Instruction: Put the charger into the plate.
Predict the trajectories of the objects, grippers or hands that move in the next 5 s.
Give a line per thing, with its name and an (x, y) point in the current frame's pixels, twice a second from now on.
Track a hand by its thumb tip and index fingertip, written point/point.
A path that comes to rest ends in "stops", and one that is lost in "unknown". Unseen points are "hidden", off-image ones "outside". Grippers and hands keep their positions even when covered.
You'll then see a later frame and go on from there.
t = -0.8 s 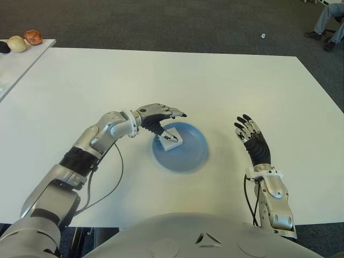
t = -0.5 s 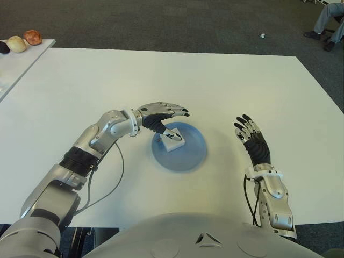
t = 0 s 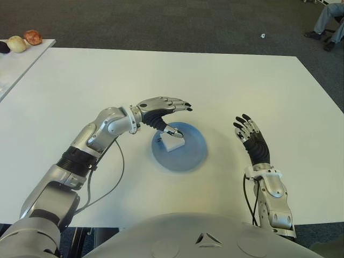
left robot hand: (182, 137)/(192, 110) (183, 121)/(193, 90) (165, 105)/(165, 75) (146, 88)/(136, 60) (128, 83)/(110, 59) (128, 98)/(109, 78) (129, 110)/(111, 91) (134, 115)/(119, 99) (135, 120)/(124, 105) (139, 121)/(128, 108) (141, 119)/(130, 107)
right robot hand: (236, 129)/(234, 124) (235, 129)/(233, 123) (234, 128)/(233, 122) (234, 127)/(233, 121) (232, 126)/(232, 120) stops

